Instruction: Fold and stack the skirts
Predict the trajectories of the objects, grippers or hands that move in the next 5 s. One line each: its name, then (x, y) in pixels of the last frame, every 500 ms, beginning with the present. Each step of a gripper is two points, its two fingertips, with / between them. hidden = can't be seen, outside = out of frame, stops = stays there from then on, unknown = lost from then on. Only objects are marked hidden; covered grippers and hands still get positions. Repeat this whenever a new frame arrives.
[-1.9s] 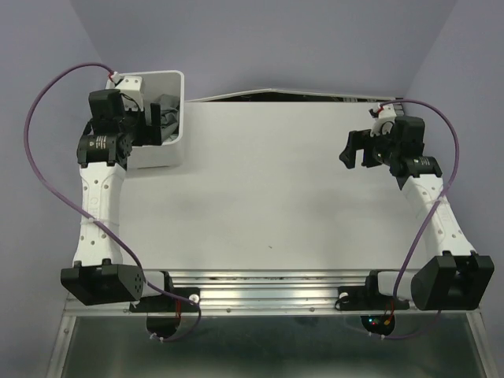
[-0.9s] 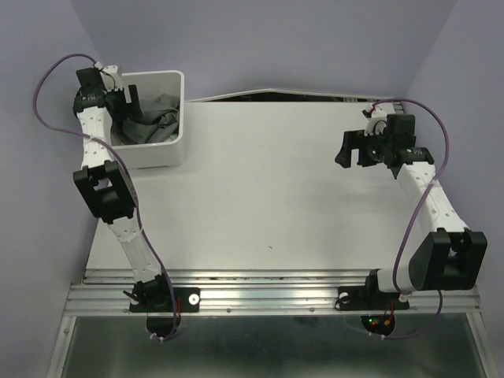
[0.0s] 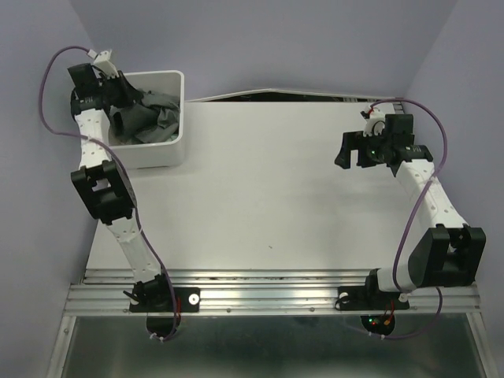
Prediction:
grey pleated skirt: (147, 119) (134, 91) (203, 112) (266, 171) (293, 209) (294, 205) (294, 205) (294, 205) (292, 205) (286, 209) (278, 227)
robot's left gripper: (142, 95)/(142, 95) (114, 13)/(114, 13) (190, 13)/(190, 13) (295, 134)/(295, 134) (330, 154)/(346, 175) (242, 144)/(260, 160) (224, 180)/(241, 181) (232, 190)/(247, 188) (239, 190)/(247, 187) (250, 176)/(250, 176) (244, 236)/(244, 236)
robot's right gripper: (335, 160)/(358, 157) (334, 160)/(355, 156) (335, 154)/(357, 150) (361, 149)/(387, 148) (381, 155)/(407, 154) (355, 162)/(370, 166) (325, 167)/(337, 174) (322, 166)/(331, 174) (321, 165)/(330, 173) (323, 163)/(333, 170) (316, 163)/(324, 165)

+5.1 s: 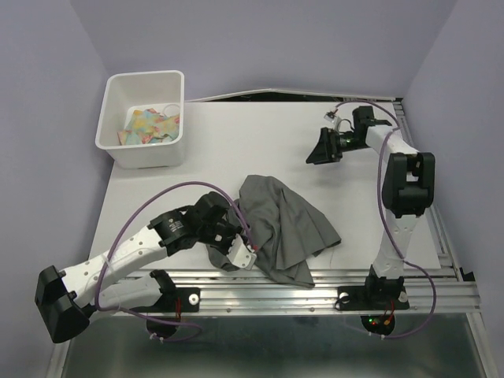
grey pleated skirt: (277, 231) (277, 231) (273, 216) (274, 171) (279, 148) (287, 174) (289, 200) (288, 206) (289, 206) (283, 202) (275, 194)
robot's left gripper: (243, 238)/(243, 238) (245, 237)/(245, 237) (232, 206)/(232, 206) (220, 141)/(220, 141) (212, 122)/(212, 122) (220, 127)/(220, 127) (213, 115)/(232, 123) (218, 169)/(233, 179) (226, 198)/(237, 206) (234, 167)/(234, 167) (225, 133)/(237, 141)
robot's right gripper: (306, 162)/(313, 163) (262, 170)/(269, 171) (258, 174)/(258, 174) (316, 108)/(316, 108) (345, 95)/(345, 95) (348, 95)/(348, 95) (329, 118)/(351, 118) (327, 167)/(337, 164) (343, 208)/(350, 204) (325, 231)/(329, 224) (308, 176)/(315, 170)

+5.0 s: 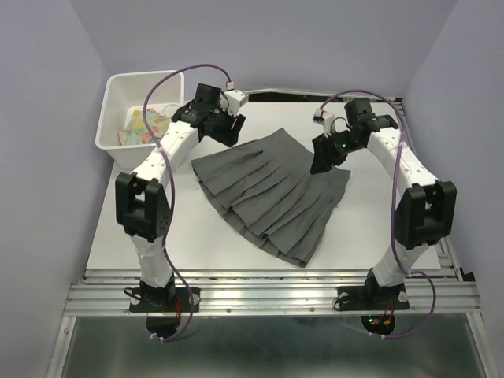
grey pleated skirt: (274, 193) (274, 193) (274, 193) (271, 200) (264, 213) (264, 212) (263, 211) (262, 208) (263, 208) (264, 210) (265, 213)
robot's left gripper: (225, 134)/(238, 142) (240, 182)/(251, 193) (237, 201)/(242, 207) (232, 202)/(232, 202) (217, 234)/(221, 240) (218, 193)/(228, 205) (220, 196)/(225, 200) (222, 188)/(228, 192) (221, 185)/(228, 190) (226, 173)/(234, 180) (231, 171)/(239, 178)
robot's right gripper: (310, 173)/(318, 167) (332, 168)/(342, 168) (341, 170)/(352, 169) (347, 174)/(354, 173) (341, 170)/(350, 169) (322, 179)/(327, 180) (331, 188)/(331, 188) (312, 202)/(326, 196) (343, 195)/(343, 194) (342, 202)/(342, 202) (325, 185)/(328, 185)

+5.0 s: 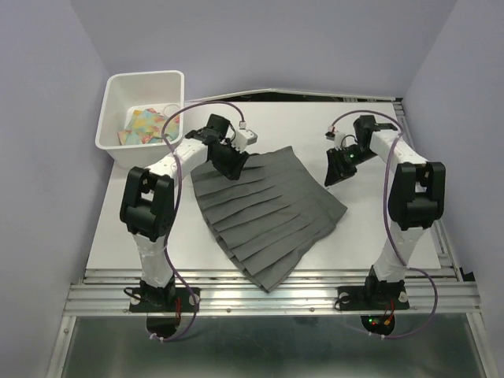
grey pleated skirt: (265, 213) (272, 217) (285, 222) (285, 222) (285, 222) (284, 220) (281, 201) (279, 173) (283, 176) (290, 190) (295, 192)
robot's left gripper: (231, 171)/(239, 179) (248, 180)/(254, 187) (264, 181)/(270, 191) (250, 133)/(261, 147) (240, 158)/(249, 171) (240, 168)/(240, 168) (236, 136)/(236, 136) (231, 110)/(231, 110) (244, 168)/(244, 168) (258, 213)/(258, 213) (261, 209)/(261, 209)
robot's right gripper: (325, 185)/(328, 185) (324, 226)/(325, 225) (313, 197)/(319, 192) (312, 164)/(323, 153) (315, 174)/(320, 166) (319, 171)/(319, 171) (320, 154)/(320, 154) (321, 127)/(321, 127) (327, 151)/(327, 151) (330, 174)/(330, 173) (332, 159)/(332, 159)

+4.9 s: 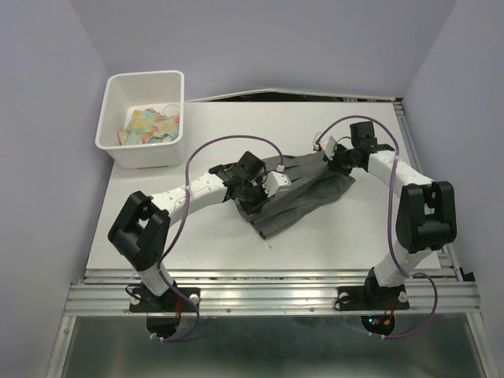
grey pleated skirt: (293, 192) (301, 193) (301, 194) (298, 194) (274, 185) (251, 174) (247, 172) (247, 172) (247, 172) (260, 176) (273, 190)
robot's left gripper: (260, 212)/(260, 212) (270, 209)/(270, 209) (278, 225)/(281, 239) (265, 204)/(270, 211) (245, 174)/(249, 178) (219, 131)/(230, 139) (229, 189)/(235, 215) (248, 213)/(244, 239) (257, 205)/(256, 224) (255, 212)/(255, 212) (262, 226)/(262, 226)
robot's right gripper: (332, 167)/(332, 167) (341, 162)/(343, 156) (352, 165)/(366, 142) (341, 159)/(351, 146) (331, 196)/(336, 190) (293, 195)/(298, 189) (277, 174)/(283, 170) (260, 189)/(265, 185) (262, 193)/(267, 189) (272, 206)/(277, 201) (282, 149)/(296, 140)

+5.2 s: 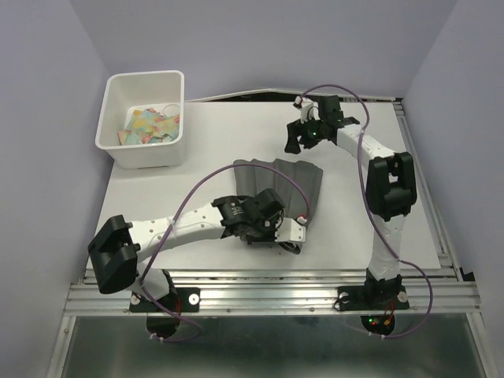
grey pleated skirt: (278, 200) (283, 205) (281, 205) (277, 209) (275, 209) (274, 208) (273, 207) (275, 204) (285, 196) (295, 191) (295, 191)
robot's left gripper: (265, 236)/(265, 236) (271, 227)/(271, 227) (277, 196)/(277, 196) (273, 187)/(273, 187) (269, 189)/(269, 191) (270, 176)/(273, 186) (262, 148)/(269, 157) (260, 192)/(267, 198) (262, 176)/(271, 183) (246, 148)/(260, 159) (218, 148)/(236, 158)
robot's right gripper: (285, 149)/(298, 142) (280, 179)/(287, 175) (276, 195)/(281, 190) (275, 198)/(280, 193) (275, 194)/(283, 187) (291, 158)/(306, 151) (299, 147)/(309, 143) (276, 201)/(286, 200) (291, 188)/(306, 183) (299, 179)/(319, 170) (288, 194)/(308, 189)

